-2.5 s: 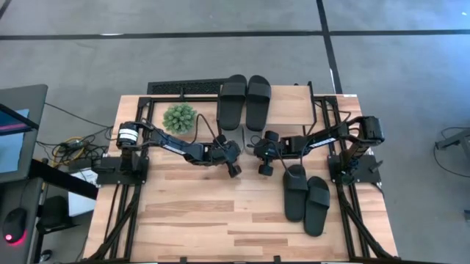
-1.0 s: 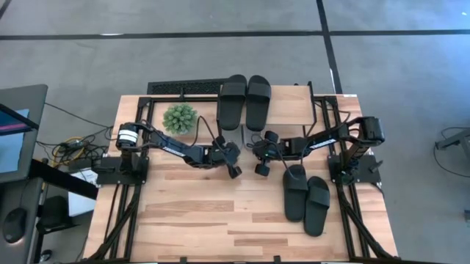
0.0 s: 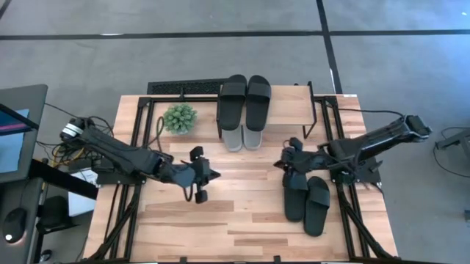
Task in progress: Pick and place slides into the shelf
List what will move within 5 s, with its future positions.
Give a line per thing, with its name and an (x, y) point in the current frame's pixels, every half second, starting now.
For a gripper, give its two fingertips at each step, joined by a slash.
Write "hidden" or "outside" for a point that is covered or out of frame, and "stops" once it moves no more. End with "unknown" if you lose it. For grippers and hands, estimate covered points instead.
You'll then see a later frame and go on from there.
black slide sandal: (295, 193) (295, 193) (295, 193) (295, 193) (295, 193) (295, 193) (293, 186) (291, 179) (285, 167) (276, 157) (272, 152)
robot's left gripper: (221, 175)/(221, 175) (220, 185)/(220, 185) (224, 187)/(224, 187) (229, 185)/(229, 185) (243, 181)/(243, 181) (243, 181)/(243, 181) (242, 184)/(242, 184) (237, 187)/(237, 187) (233, 186)/(233, 186) (226, 186)/(226, 186) (212, 184)/(212, 184)
robot's right gripper: (273, 165)/(273, 165) (294, 182)/(294, 182) (299, 197)/(299, 197) (301, 194)/(301, 194) (305, 190)/(305, 188) (301, 190)/(303, 183) (298, 189)/(300, 183) (297, 174)/(297, 173) (289, 157)/(289, 157) (279, 145)/(279, 145) (275, 140)/(275, 140)

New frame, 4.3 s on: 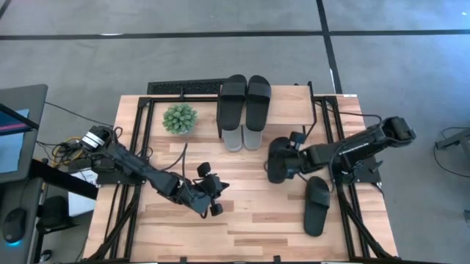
black slide sandal: (278, 160) (272, 153) stops
black slide sandal: (316, 206) (316, 206) (316, 206) (316, 206) (316, 206) (316, 206) (316, 206) (316, 206) (316, 206) (316, 201) (312, 190)
robot's left gripper: (230, 185)/(230, 185) (219, 186)/(219, 186) (205, 181)/(205, 181) (205, 180)/(205, 180) (205, 180)/(205, 180) (204, 178)/(204, 178) (205, 173)/(205, 173) stops
robot's right gripper: (282, 150)/(282, 150) (276, 142)/(276, 142) (275, 142)/(276, 142) (275, 146)/(276, 142) (274, 149)/(275, 144) (283, 154)/(285, 150) (301, 185)/(302, 180) (315, 199)/(316, 194) (318, 206)/(319, 201) (320, 199)/(321, 196) (322, 182)/(322, 182)

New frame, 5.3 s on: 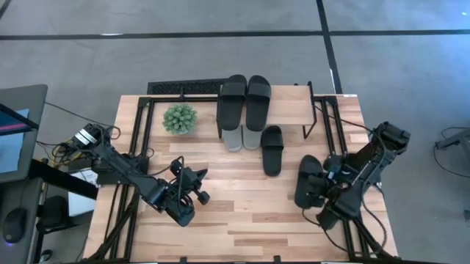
black slide sandal: (308, 182) (302, 175) (297, 171) (294, 170) (293, 171) (291, 174) (292, 170) (295, 168) (288, 163) (286, 160) (289, 158)
robot's right gripper: (313, 174)/(313, 174) (303, 167)/(303, 166) (300, 161)/(300, 161) (297, 160)/(297, 160) (296, 164)/(296, 164) (295, 169)/(295, 169) (296, 163)/(296, 163) (297, 158)/(297, 158) (289, 156)/(289, 156) (284, 150)/(284, 150) (287, 147)/(287, 147)

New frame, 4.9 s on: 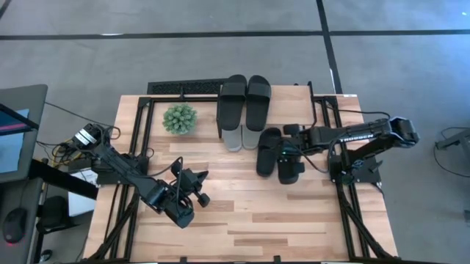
black slide sandal: (268, 152) (272, 149) (275, 147) (275, 147) (275, 147) (275, 147) (275, 147) (276, 143) stops
black slide sandal: (289, 159) (292, 155) (294, 152) (294, 156) (294, 159) (295, 162) (300, 167) (297, 170) (296, 164) (295, 161) (294, 159)
robot's right gripper: (285, 146)/(285, 146) (292, 148)/(292, 148) (296, 142)/(296, 142) (293, 149)/(293, 149) (289, 153)/(289, 153) (298, 154)/(298, 154) (300, 157)/(300, 157) (298, 160)/(298, 160) (297, 153)/(297, 153) (295, 154)/(295, 154) (291, 149)/(291, 149)

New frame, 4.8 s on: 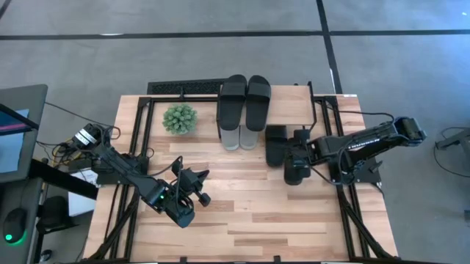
black slide sandal: (295, 161) (294, 158) (289, 153) (287, 150) (289, 150) stops
robot's left gripper: (210, 171)/(210, 171) (210, 171)/(210, 171) (209, 171)/(209, 171) (209, 171)/(209, 171) (210, 170)/(210, 170) (210, 170)/(210, 170) (210, 170)/(210, 170) (210, 170)/(210, 170) (225, 175)/(225, 175) (245, 175)/(245, 175) (255, 172)/(255, 172)
robot's right gripper: (293, 151)/(293, 151) (290, 147)/(290, 147) (289, 146)/(289, 146) (290, 144)/(290, 144) (292, 141)/(292, 141) (292, 142)/(292, 140) (291, 146)/(291, 141) (290, 147)/(291, 143) (289, 161)/(290, 156) (293, 178)/(294, 175) (294, 176)/(294, 176)

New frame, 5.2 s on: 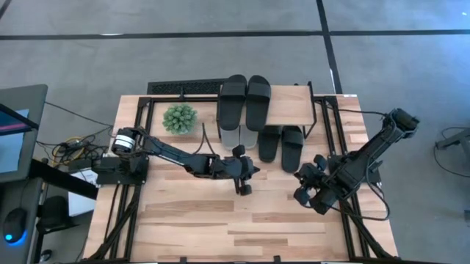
robot's left gripper: (259, 171)/(259, 171) (261, 165)/(261, 165) (261, 167)/(261, 167) (262, 171)/(262, 171) (265, 176)/(265, 176) (274, 177)/(274, 177) (269, 167)/(269, 167) (269, 165)/(269, 165) (267, 164)/(267, 164) (267, 161)/(267, 161) (268, 158)/(268, 158)

